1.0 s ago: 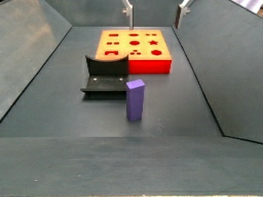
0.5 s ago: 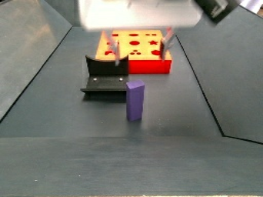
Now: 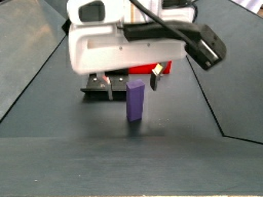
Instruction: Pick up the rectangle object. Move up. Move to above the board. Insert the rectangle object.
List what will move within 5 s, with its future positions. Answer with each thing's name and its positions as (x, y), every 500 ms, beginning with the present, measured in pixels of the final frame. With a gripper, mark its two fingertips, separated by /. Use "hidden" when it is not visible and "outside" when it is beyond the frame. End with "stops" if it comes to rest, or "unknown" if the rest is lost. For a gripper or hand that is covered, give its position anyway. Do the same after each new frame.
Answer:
purple rectangular block: (135, 100) (135, 100) (134, 97) (133, 93) (134, 81) (138, 62) (145, 29) (148, 6) (148, 0) hidden hidden
gripper: (114, 97)/(150, 89) (123, 99)/(145, 94) (125, 95)/(141, 91) (124, 94)/(141, 91) (124, 80)/(142, 76) (127, 60)/(146, 57) (133, 22)/(155, 19) outside outside outside outside

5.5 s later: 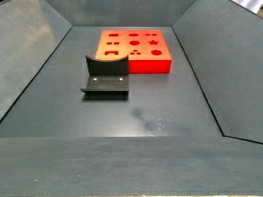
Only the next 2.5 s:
purple rectangular block: hidden hidden hidden (113, 11) (111, 20) (114, 21)
gripper: outside outside outside (106, 5)/(117, 5) (105, 16)/(116, 16) (106, 17)/(117, 17)

